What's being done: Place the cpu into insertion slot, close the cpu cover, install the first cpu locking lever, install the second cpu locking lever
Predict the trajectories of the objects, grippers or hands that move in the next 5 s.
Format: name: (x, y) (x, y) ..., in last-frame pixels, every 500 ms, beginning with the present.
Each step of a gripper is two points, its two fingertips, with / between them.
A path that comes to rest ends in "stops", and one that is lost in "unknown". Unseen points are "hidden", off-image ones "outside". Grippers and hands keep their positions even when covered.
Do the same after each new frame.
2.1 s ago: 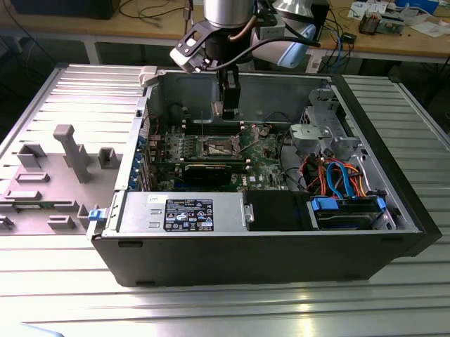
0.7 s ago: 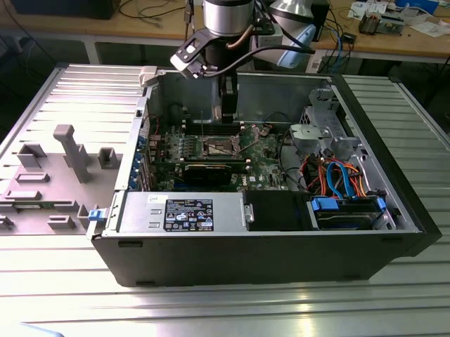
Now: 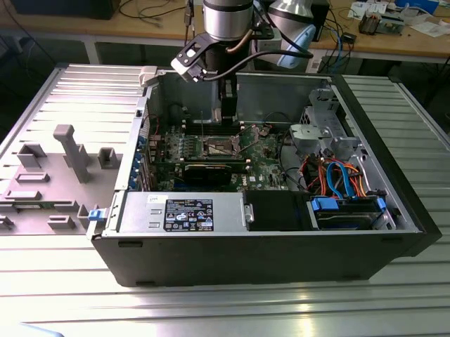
square silver CPU: (224, 117) (224, 117) (224, 117) (224, 119) (224, 121) (224, 122) (224, 124) (224, 125) (224, 126) stops
gripper: (226, 128)/(224, 114) (226, 128)/(224, 114) (226, 128)/(224, 114) (225, 132)/(224, 118) (226, 134)/(224, 120) (226, 135)/(224, 120) (226, 135)/(224, 121) (226, 135)/(224, 121) (225, 137)/(224, 123) stops

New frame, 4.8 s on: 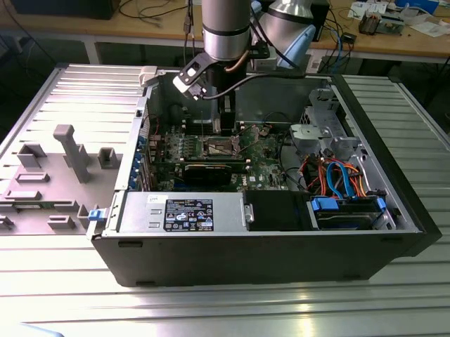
square silver CPU: (224, 128) (223, 130) (223, 132) (223, 132) (223, 132) (223, 133) (223, 134) (223, 136) (223, 138) stops
gripper: (225, 139)/(224, 124) (225, 141)/(224, 126) (225, 143)/(224, 128) (225, 143)/(224, 129) (225, 143)/(224, 129) (225, 144)/(224, 129) (224, 145)/(223, 130) (224, 147)/(223, 132) (224, 150)/(223, 135) stops

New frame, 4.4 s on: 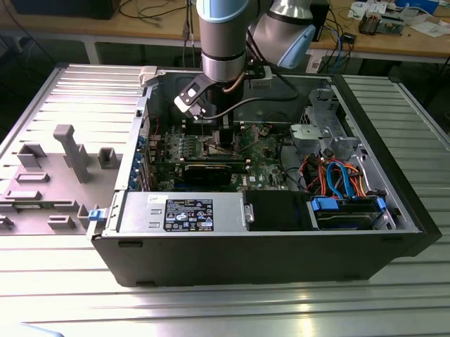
gripper: (225, 151)/(224, 136) (222, 152)/(221, 137) (221, 152)/(219, 137) (220, 152)/(219, 137) (220, 152)/(219, 137) (220, 153)/(219, 139) (220, 155)/(219, 141) stops

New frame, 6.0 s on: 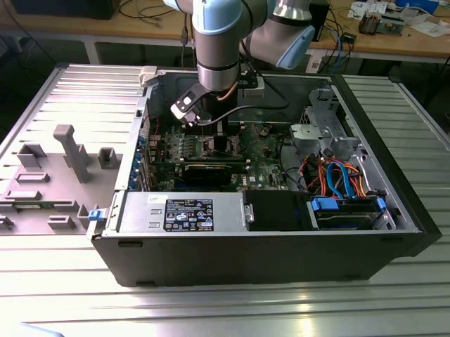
gripper: (219, 158)/(219, 145) (219, 158)/(219, 145) (219, 158)/(219, 144) (220, 160)/(219, 142) (220, 160)/(219, 142) (220, 158)/(219, 141) (220, 156)/(219, 139) (220, 153)/(219, 137) (220, 150)/(219, 141) (220, 146)/(220, 145) (220, 146)/(220, 145)

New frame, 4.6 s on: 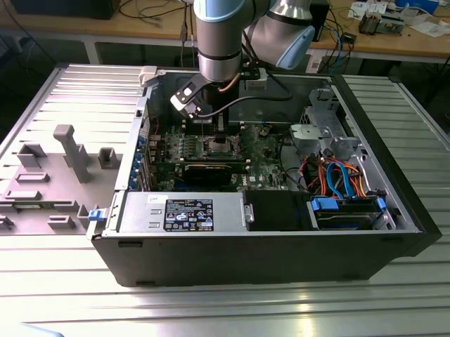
gripper: (220, 146)/(220, 145) (220, 146)/(220, 145) (220, 146)/(220, 145) (220, 145)/(220, 145) (220, 143)/(220, 142) (220, 141)/(220, 141) (220, 140)/(220, 140) (220, 137)/(220, 136) (221, 134)/(221, 134) (221, 131)/(221, 131) (221, 128)/(221, 128)

